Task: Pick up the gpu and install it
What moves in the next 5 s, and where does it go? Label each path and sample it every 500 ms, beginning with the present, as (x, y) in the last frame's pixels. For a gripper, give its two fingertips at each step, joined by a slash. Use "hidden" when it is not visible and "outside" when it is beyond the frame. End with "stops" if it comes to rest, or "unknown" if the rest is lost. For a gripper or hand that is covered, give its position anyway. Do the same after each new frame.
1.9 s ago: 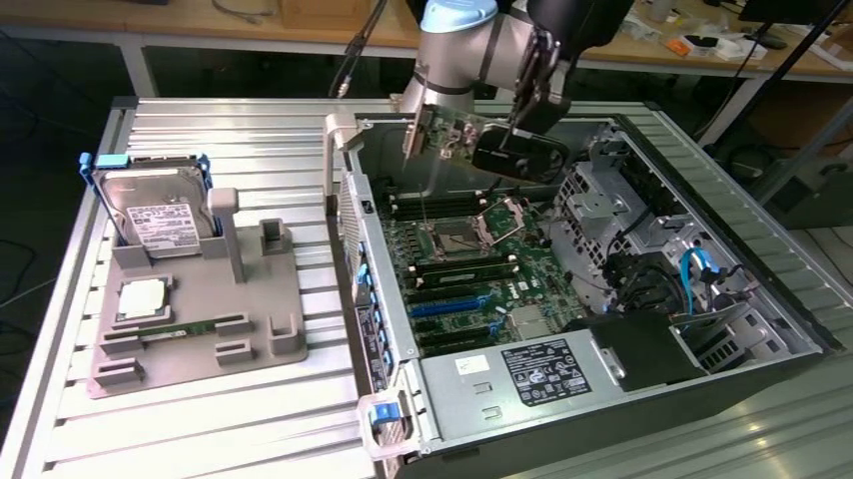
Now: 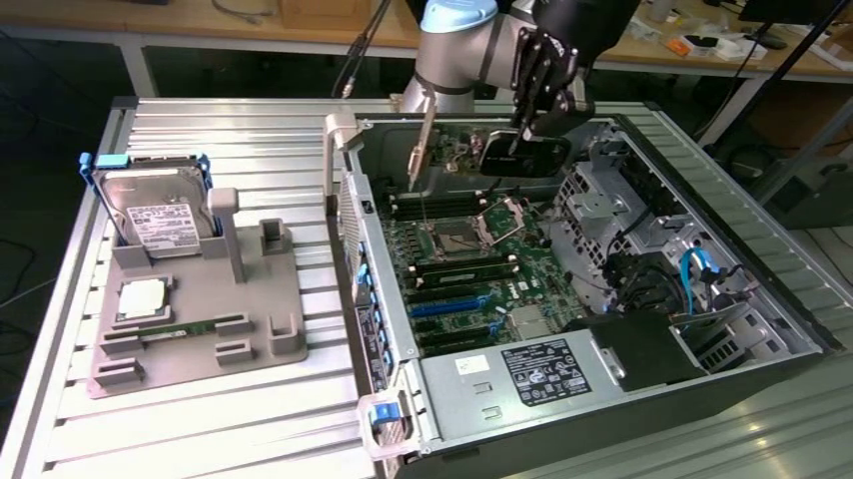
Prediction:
graphics card: (489, 149) (489, 152) (489, 155) (489, 158) (488, 162) (488, 166) (487, 170) (485, 177) (485, 187) (486, 199) (488, 212)
gripper: (516, 134)/(520, 145) (516, 134)/(521, 146) (516, 135)/(522, 146) (516, 135)/(523, 147) (516, 136)/(523, 148) (517, 144)/(524, 155) (515, 152)/(522, 163) (513, 159)/(519, 170) (512, 169)/(518, 181) (513, 180)/(519, 192) (515, 192)/(522, 204)

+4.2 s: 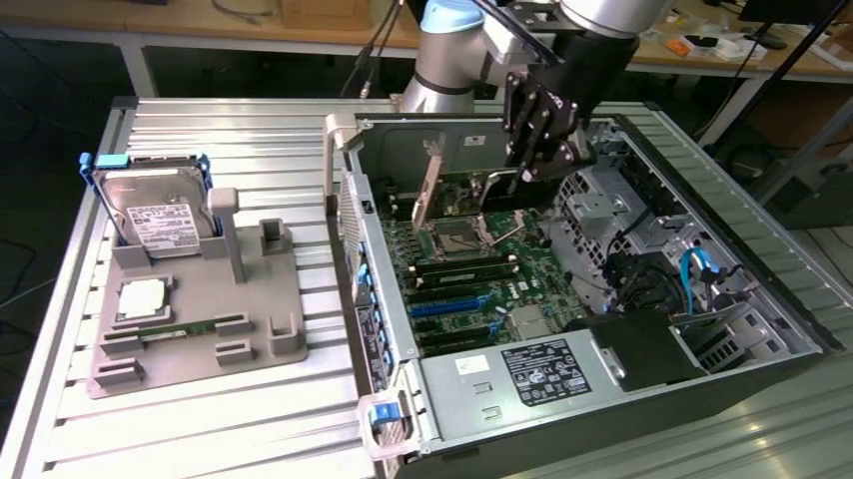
graphics card: (485, 192) (487, 204) (488, 215) (487, 223) (486, 233) (486, 243) (485, 251) (484, 257) stops
gripper: (512, 173)/(518, 185) (514, 185)/(520, 197) (516, 198)/(522, 210) (514, 205)/(521, 217) (514, 215)/(520, 227) (515, 225)/(521, 237) (515, 232)/(520, 245) (514, 238)/(519, 250) (512, 240)/(518, 252) (508, 241)/(513, 253) (506, 241)/(511, 254)

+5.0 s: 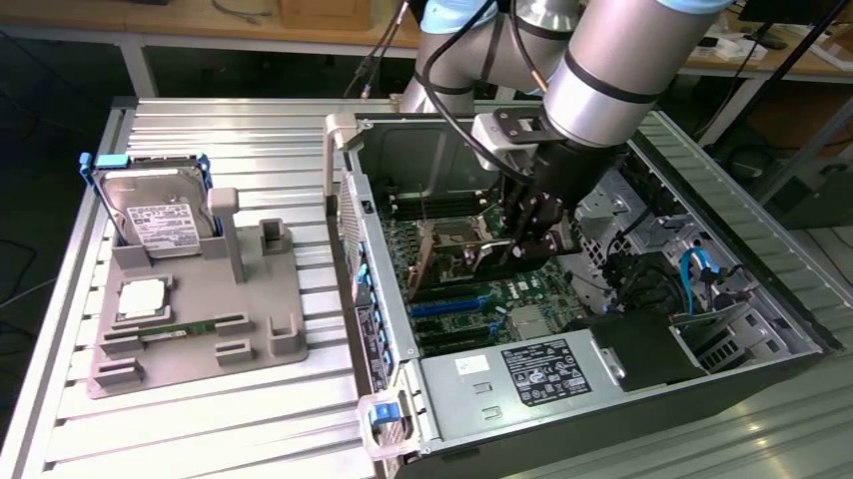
graphics card: (480, 259) (479, 259) (475, 261) (471, 263) (466, 266) (461, 269) (461, 270) (460, 273) (456, 278) stops
gripper: (506, 241)/(511, 254) (504, 242)/(509, 254) (499, 244)/(504, 257) (493, 247)/(498, 259) (488, 250)/(493, 263) (485, 253)/(490, 266) (484, 254)/(489, 267) (483, 258)/(488, 271) (478, 262)/(483, 275) (474, 265)/(479, 277) (472, 266)/(476, 279)

